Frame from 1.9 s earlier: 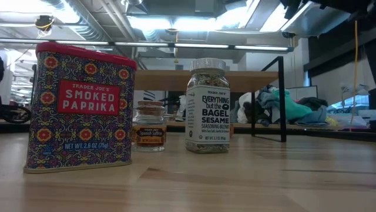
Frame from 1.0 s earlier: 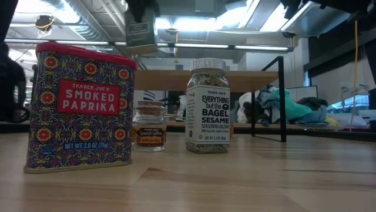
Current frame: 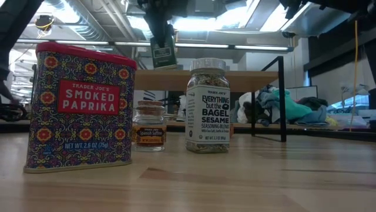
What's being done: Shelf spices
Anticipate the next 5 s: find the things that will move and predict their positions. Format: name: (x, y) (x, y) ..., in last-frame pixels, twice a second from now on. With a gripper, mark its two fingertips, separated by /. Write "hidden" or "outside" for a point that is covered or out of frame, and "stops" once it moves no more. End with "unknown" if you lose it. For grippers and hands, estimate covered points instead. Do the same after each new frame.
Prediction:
dark green pepper tin: (163, 52) (164, 58) (166, 58) stops
robot's left gripper: (164, 50)/(162, 46) (165, 58)/(163, 54) (168, 58)/(165, 52) (179, 34)/(177, 28) outside outside (158, 36)/(151, 26) (124, 3)/outside (107, 39)/(107, 9) (102, 43)/(111, 4) (90, 79)/(103, 46)

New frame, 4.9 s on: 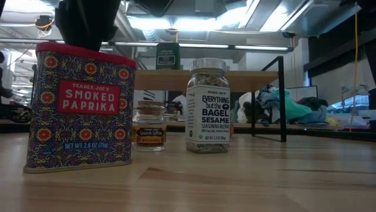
patterned smoked paprika tin: (82, 108) (81, 108) (85, 89) (126, 23) (176, 32) (192, 41) (195, 47) (198, 52) (202, 53) (205, 58) (206, 59)
robot's left gripper: (85, 76)/(96, 39) (79, 118)/(80, 107) (78, 106)/(73, 98) (145, 10)/outside (185, 34)/(184, 27) (190, 47)/(188, 43) (198, 52)/(196, 48) (200, 59)/(199, 54) (201, 59)/(202, 53) (202, 54)/(203, 48) (202, 8)/outside

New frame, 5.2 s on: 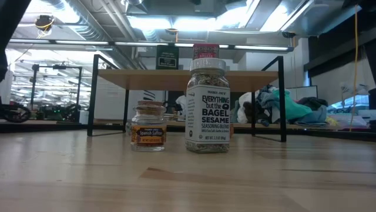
bagel sesame seasoning jar: (207, 106) (207, 106) (207, 106) (207, 106) (209, 106) (211, 106) (209, 85) (184, 31) (148, 21) (140, 38) (146, 52)
robot's left gripper: (198, 2)/outside (184, 38)/(177, 21) (213, 44)/(213, 25) (219, 70)/(221, 57) (211, 96)/(211, 87) (211, 99)/(209, 94) (210, 85)/(209, 79) (187, 23)/(185, 13) (146, 15)/(144, 11) (142, 38)/(140, 35) (145, 49)/(144, 47)

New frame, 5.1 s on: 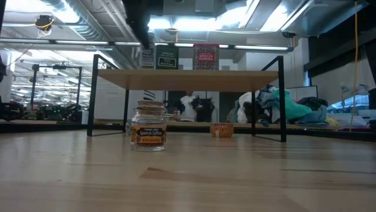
bagel sesame seasoning jar: (147, 54) (173, 47) (198, 40) (223, 8) (205, 23) (197, 37) (194, 49) (198, 50) stops
robot's left gripper: (148, 49)/(148, 48) (178, 45)/(179, 43) (196, 38)/(196, 35) (219, 3)/outside (207, 18)/(204, 12) (192, 46)/(190, 41) (196, 48)/(195, 41) (201, 36)/(201, 28) outside (184, 40)/(175, 21) (173, 78)/(168, 69)

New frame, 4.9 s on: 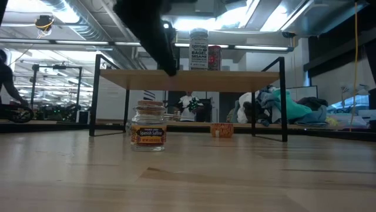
small corked saffron jar: (149, 127) (149, 127) (149, 127) (149, 126) (152, 108) (140, 58) (133, 44) (135, 65) (136, 68) (138, 70) (139, 71)
robot's left gripper: (173, 73)/(166, 63) (162, 100)/(157, 91) (159, 122)/(156, 120) (156, 130)/(151, 131) (158, 111)/(153, 109) (141, 33)/(138, 26) (136, 40)/(136, 38) (138, 65)/(138, 64) (139, 69)/(139, 67) (141, 79)/(140, 78) (145, 74)/(146, 72)

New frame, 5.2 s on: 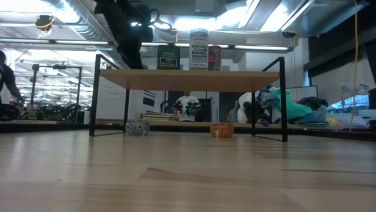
bagel sesame seasoning jar: (199, 51) (199, 51) (199, 51) (199, 51) (199, 51) (199, 51) (199, 51) (199, 51) (199, 51) (203, 50) (209, 50)
robot's left gripper: (142, 76)/(142, 72) (144, 73)/(145, 72) (151, 29)/(153, 22) (150, 12)/(150, 10) (149, 7)/(149, 6) (140, 3)/(140, 3) outside outside outside stops
robot's right gripper: outside outside outside outside outside outside/(175, 0) outside (180, 21)/(180, 21) (175, 41)/(175, 41) (189, 48)/(189, 48) (195, 51)/(195, 51)

